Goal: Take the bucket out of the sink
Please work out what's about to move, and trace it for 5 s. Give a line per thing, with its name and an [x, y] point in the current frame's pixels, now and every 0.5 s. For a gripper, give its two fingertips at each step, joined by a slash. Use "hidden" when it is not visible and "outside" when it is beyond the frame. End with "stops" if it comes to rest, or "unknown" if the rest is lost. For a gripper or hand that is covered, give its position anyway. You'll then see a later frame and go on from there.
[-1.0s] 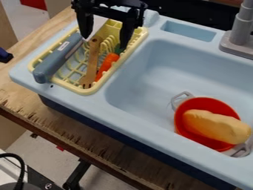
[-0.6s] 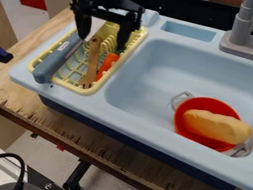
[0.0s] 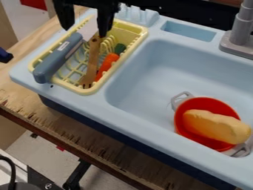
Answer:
red pot with gray handles: [208, 125] [208, 125] [208, 125] [208, 125] [209, 125] [207, 124] [196, 100] [182, 43] [176, 11] [180, 15] [184, 22]
yellow toy bread loaf: [217, 127] [217, 126] [219, 125] [221, 123] [225, 121] [223, 121] [211, 93] [197, 28] [184, 0] [188, 1] [194, 5]
black robot gripper: [67, 30]/[103, 37] [103, 49]/[142, 54] [129, 84]/[170, 91] [155, 119]/[198, 128] [158, 125]/[194, 133] [162, 127]/[183, 131] [159, 107]/[172, 104] [148, 57]/[160, 45] [147, 26]/[157, 18] [154, 28]/[164, 20] [159, 34]/[168, 27]

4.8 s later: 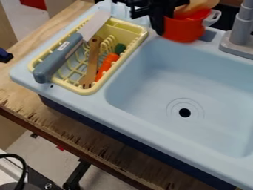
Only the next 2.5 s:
red pot with gray handles: [185, 22] [182, 21] [181, 20] [179, 19] stops
yellow toy bread loaf: [195, 6] [192, 4] [190, 4] [188, 3] stops
black robot gripper: [160, 35]/[169, 27] [158, 33]/[167, 26] [157, 32]/[166, 25] [147, 36]/[172, 25] [144, 26]/[175, 16] [132, 14]/[168, 6]

